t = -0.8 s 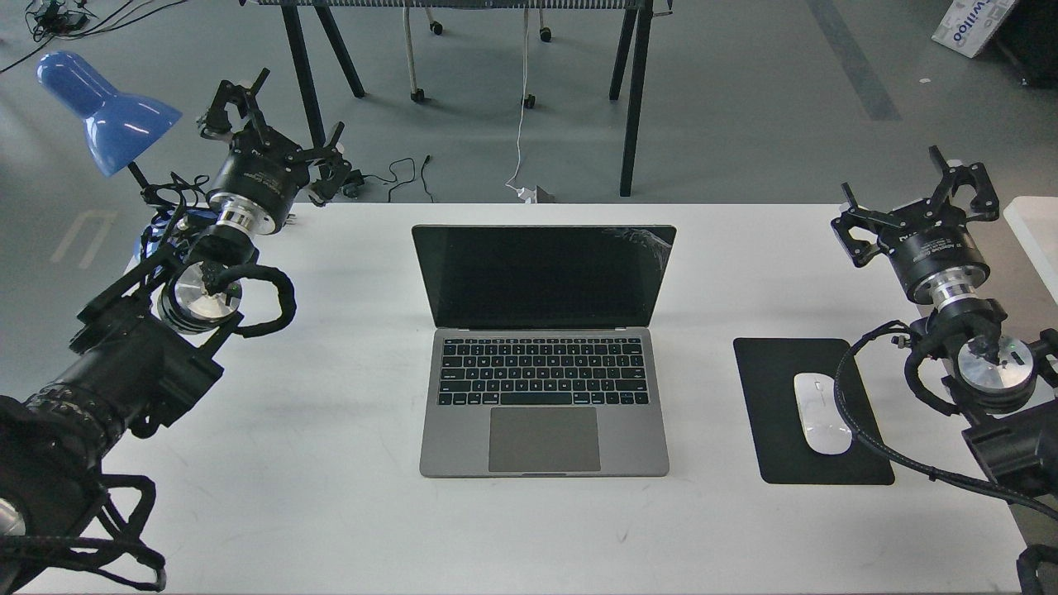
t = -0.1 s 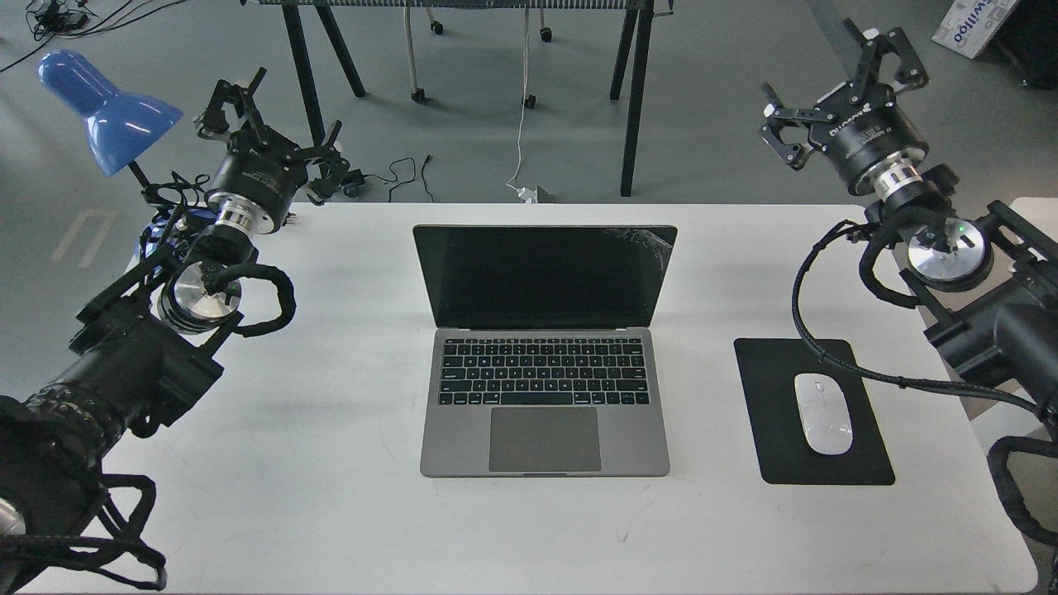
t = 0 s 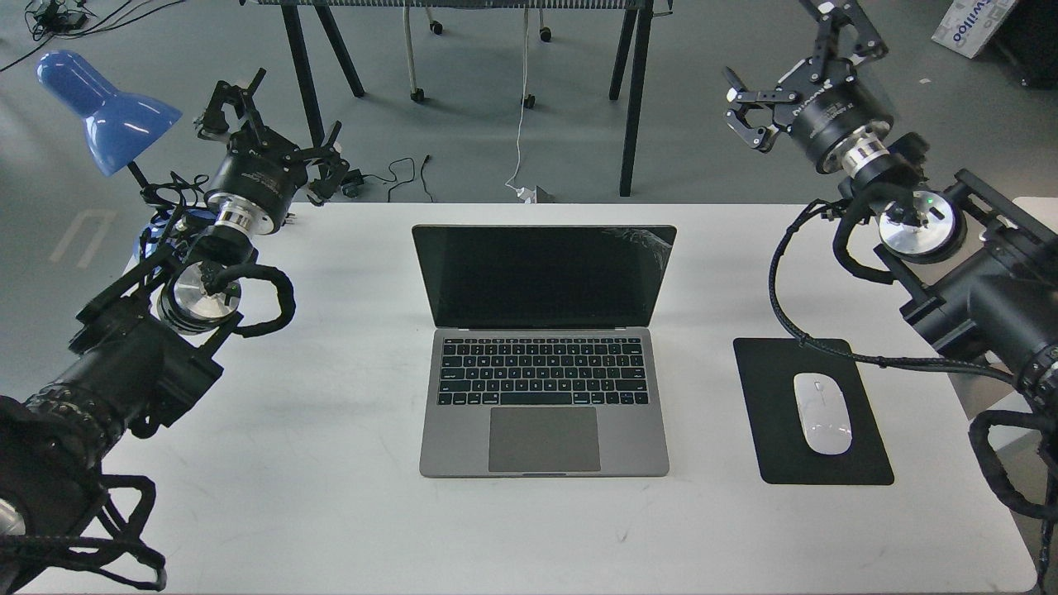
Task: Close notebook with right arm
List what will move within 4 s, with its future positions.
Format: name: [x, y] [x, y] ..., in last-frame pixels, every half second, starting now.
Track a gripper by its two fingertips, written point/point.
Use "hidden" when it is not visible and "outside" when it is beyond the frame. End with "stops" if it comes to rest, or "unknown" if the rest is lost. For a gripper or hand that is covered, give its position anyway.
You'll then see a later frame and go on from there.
grey laptop: [544, 350] [544, 350] [544, 350] [544, 372] [544, 393] [544, 401] stops
robot's right gripper: outside/[728, 67] [650, 47]/[614, 124] [640, 100]/[618, 178] [633, 140]/[617, 216] [628, 214]/[624, 286] [615, 311]/[627, 374] [617, 368]/[636, 427] [613, 392]/[637, 447] [690, 147]/[669, 218]

